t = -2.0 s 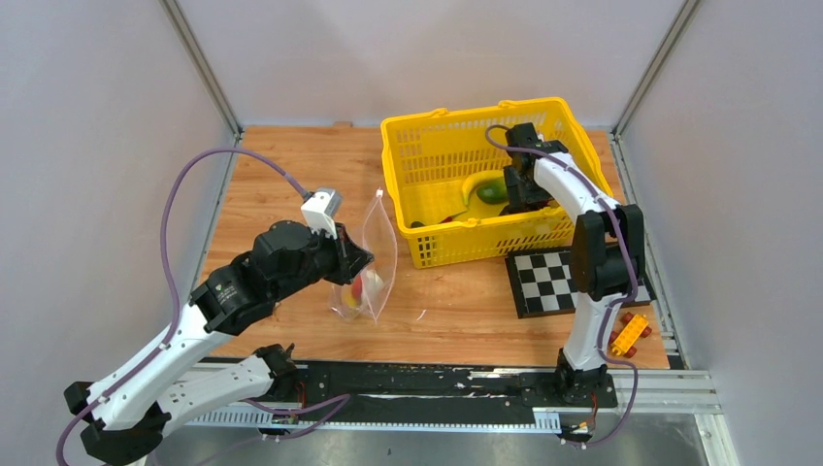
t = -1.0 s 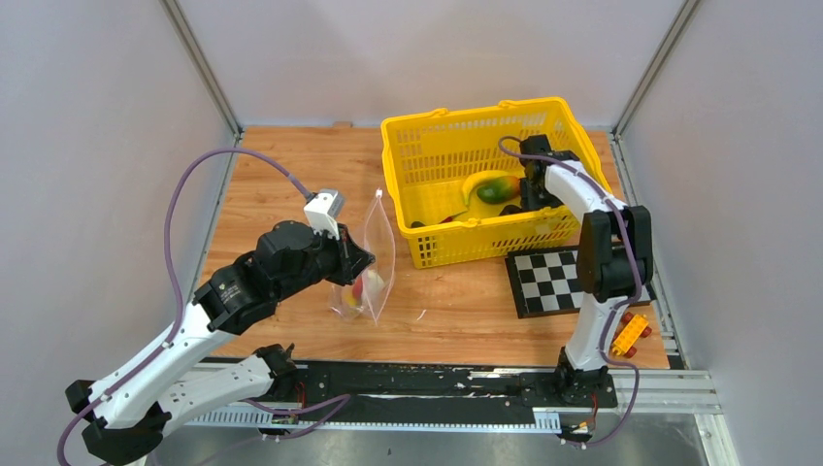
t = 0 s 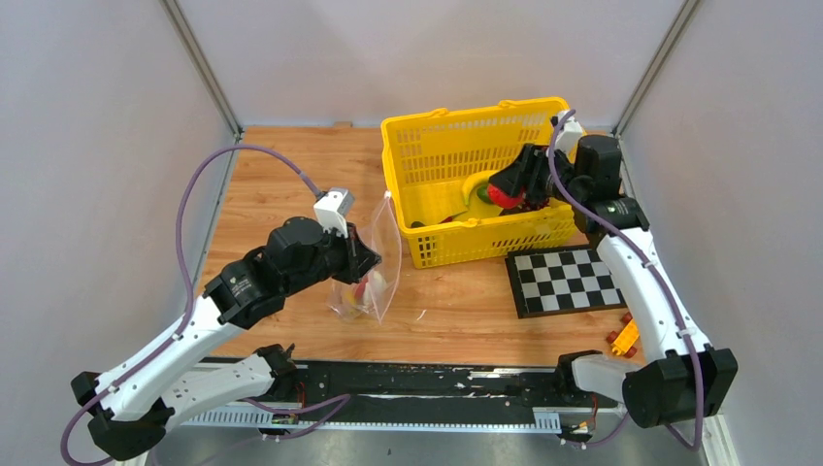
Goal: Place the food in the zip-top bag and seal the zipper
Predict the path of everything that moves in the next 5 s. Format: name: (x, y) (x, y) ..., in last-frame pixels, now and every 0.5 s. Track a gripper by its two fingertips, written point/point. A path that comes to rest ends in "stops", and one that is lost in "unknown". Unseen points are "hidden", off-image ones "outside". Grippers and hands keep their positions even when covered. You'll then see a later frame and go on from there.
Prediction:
red apple: (507, 193) (457, 204) (394, 225) (389, 231) (382, 272) (371, 282) stops
bunch of purple grapes: (534, 197) (534, 196) (534, 194) (534, 194) (534, 194) (534, 194) (534, 194) (534, 194) (533, 194) (528, 193) (515, 193)
green and orange mango: (498, 191) (498, 191) hidden (498, 191) (498, 191) (498, 191) (498, 191) (498, 191) (497, 191) (492, 192) (480, 202)
robot's right gripper: (492, 178)/(510, 178) (437, 202)/(450, 192) (381, 223)/(391, 205) (374, 231)/(386, 213) (375, 239)/(390, 214) (379, 234)/(394, 207) (435, 174)/(471, 158) (515, 186)/(550, 184) (526, 195)/(554, 195) (528, 204)/(538, 204) (526, 200)/(528, 200)

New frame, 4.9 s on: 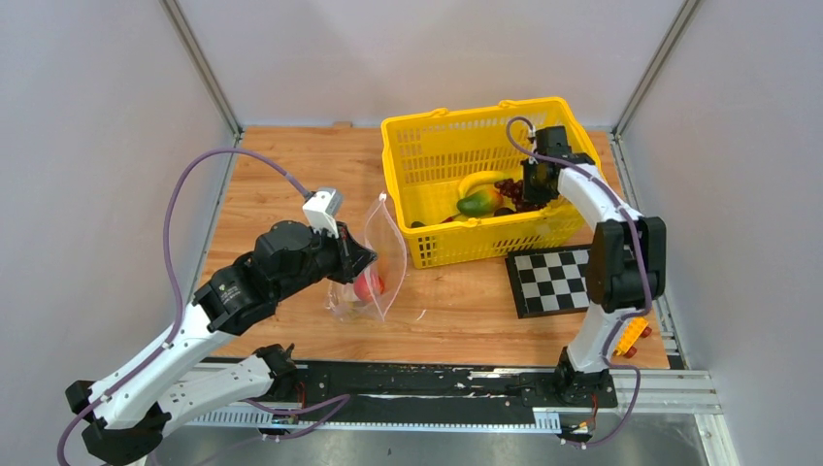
red apple: (369, 286) (367, 287) (358, 296) (358, 296) (359, 296) (359, 296) (360, 296) (360, 296) (358, 297) (358, 297) (352, 296)
bunch of purple grapes: (517, 193) (503, 188) (502, 164) (471, 170) (434, 186) (391, 212) (382, 228) (382, 239) (385, 241) (383, 245) (377, 263)
robot's right gripper: (526, 202)/(528, 202) (513, 192)/(516, 192) (510, 164)/(512, 164) (499, 158)/(501, 157) (434, 189)/(435, 188) (396, 207)/(397, 205) (385, 224)/(386, 222) (389, 233)/(391, 231) (401, 232)/(403, 230) (390, 242)/(403, 227) (390, 244)/(397, 236)

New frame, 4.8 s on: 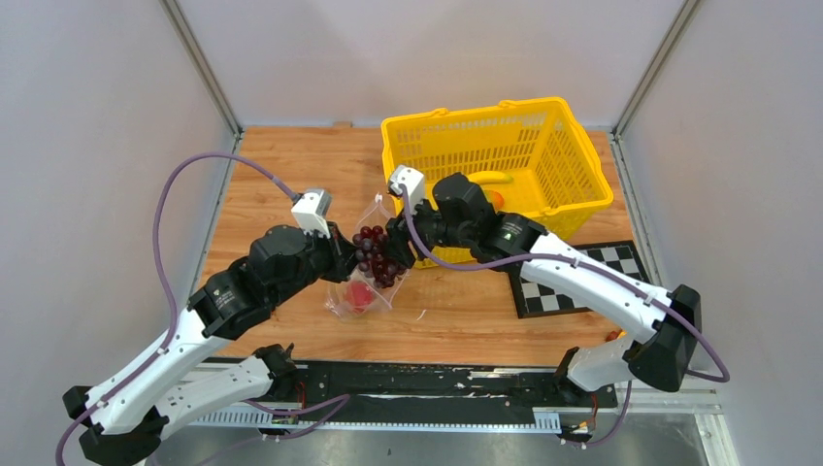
clear zip-top bag: (370, 266) (370, 272) (369, 274) (368, 274) (348, 266) (318, 262) (333, 283) (337, 283) stops
red apple: (358, 296) (345, 296) (339, 296) (337, 296) (329, 299) (312, 311) (305, 325) stops
bunch of purple grapes: (377, 255) (377, 272) (376, 278) (374, 279) (353, 275) (315, 279) (312, 303) (316, 301) stops
robot's left gripper: (366, 251)/(366, 251) (363, 249)/(363, 249) (365, 250)/(365, 250) (365, 250)/(365, 250) (334, 237)/(334, 237) (285, 237)/(285, 237) (340, 251)/(340, 251) (343, 249)/(343, 249) stops
robot's right gripper: (382, 251)/(393, 234) (389, 244)/(405, 227) (381, 240)/(397, 220) (411, 272)/(433, 258) (384, 273)/(385, 272) (331, 250)/(332, 250) (365, 244)/(379, 232) (476, 142)/(514, 132) (484, 185)/(515, 192) (482, 185)/(507, 203) (480, 198)/(501, 214)

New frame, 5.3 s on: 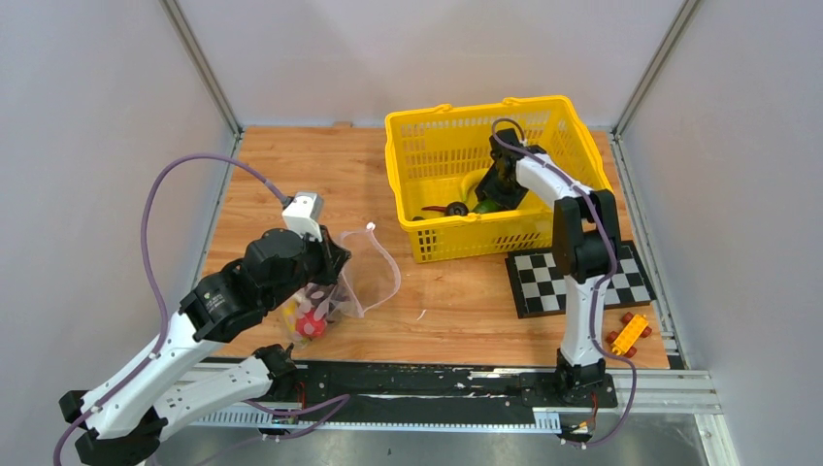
clear zip-top bag: (341, 284) (342, 283) (346, 284) (350, 285) (353, 285) stops
red apple: (310, 323) (311, 323) (315, 323) (320, 322) (326, 321) (333, 321) stops
bunch of purple grapes: (321, 300) (323, 300) (327, 300) (332, 300) (337, 299) stops
green and orange mango: (491, 201) (502, 182) (462, 205) (418, 233) (387, 255) (381, 268) (369, 287) stops
robot's left gripper: (349, 252)/(349, 252) (352, 252)/(352, 252) (359, 252)/(359, 252) (364, 252)/(364, 252) (366, 250)/(366, 250) (362, 248)/(362, 248) (361, 248)/(361, 248) stops
robot's right gripper: (484, 201)/(501, 213) (495, 171)/(514, 182) (473, 154)/(490, 156) (403, 229)/(415, 211) (378, 267)/(389, 247) (377, 277)/(390, 252) (387, 265)/(403, 235) (471, 166)/(513, 163) (505, 177)/(536, 183) (504, 203)/(531, 215) (510, 218)/(534, 233)

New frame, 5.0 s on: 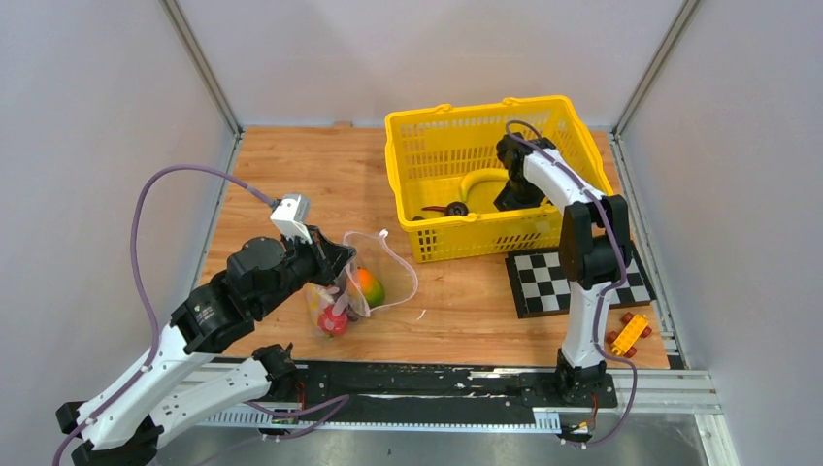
purple sweet potato: hidden hidden hidden (489, 211) (486, 187) (481, 179) (420, 234) (391, 261) (389, 265) (393, 290) (393, 290)
robot's right gripper: (510, 218)/(534, 233) (508, 228)/(526, 239) (500, 226)/(517, 237) (480, 207)/(498, 215) (479, 174)/(496, 178) (470, 177)/(483, 168) (410, 245)/(415, 224) (383, 273)/(387, 252) (378, 274)/(386, 251) (388, 262)/(399, 231) (453, 160)/(491, 148)

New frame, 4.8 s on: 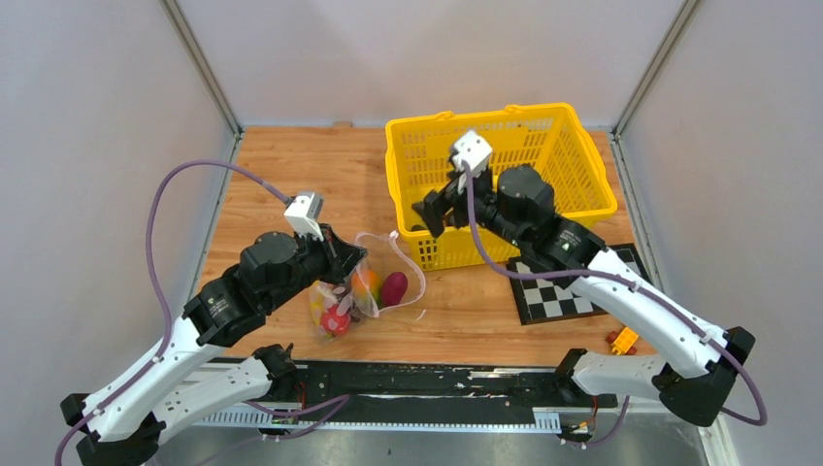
yellow banana: hidden hidden (485, 185) (485, 185) (484, 185) (484, 184) (484, 184) (487, 179) (475, 169) (449, 187) (426, 252)
robot's right gripper: (415, 203)/(448, 174) (455, 186)/(490, 178) (449, 194)/(479, 191) (445, 213)/(471, 209) (444, 199)/(473, 197) (457, 189)/(487, 194) (471, 196)/(479, 198) (476, 196)/(481, 197) (463, 182)/(468, 182) (446, 215)/(448, 213) (424, 299)/(424, 293)

